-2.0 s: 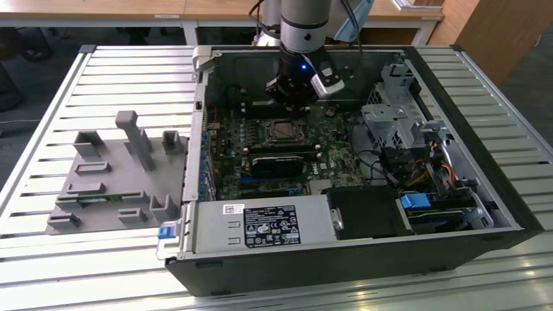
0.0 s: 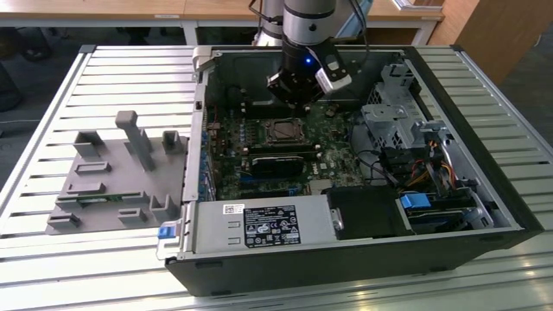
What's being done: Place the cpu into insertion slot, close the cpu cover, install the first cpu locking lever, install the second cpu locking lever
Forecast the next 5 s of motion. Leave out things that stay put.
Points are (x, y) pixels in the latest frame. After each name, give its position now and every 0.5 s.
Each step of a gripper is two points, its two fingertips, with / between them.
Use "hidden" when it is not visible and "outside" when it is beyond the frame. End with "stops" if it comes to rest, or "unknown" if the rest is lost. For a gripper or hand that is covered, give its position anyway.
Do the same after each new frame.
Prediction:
metal cpu locking lever: (305, 136) (305, 136) (305, 136) (305, 136) (305, 136) (305, 136) (303, 136) (301, 136) (298, 136) (296, 136) (293, 136)
gripper: (299, 128)/(299, 128) (300, 131)/(300, 131) (300, 128)/(299, 128) (300, 133)/(300, 133) (300, 139)/(299, 139) (298, 142)/(298, 142) (299, 144)/(299, 145) (300, 148)/(300, 148) (295, 149)/(295, 149) (288, 150)/(287, 150) (284, 152)/(284, 152)

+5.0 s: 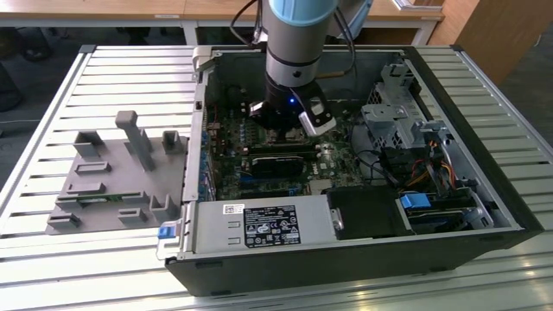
gripper: (284, 152)/(284, 152) (284, 153)/(283, 153) (282, 153)/(282, 153) (280, 153)/(280, 153) (278, 155)/(277, 155) (275, 156)/(275, 156) (274, 157)/(274, 157) (272, 157)/(272, 157) stops

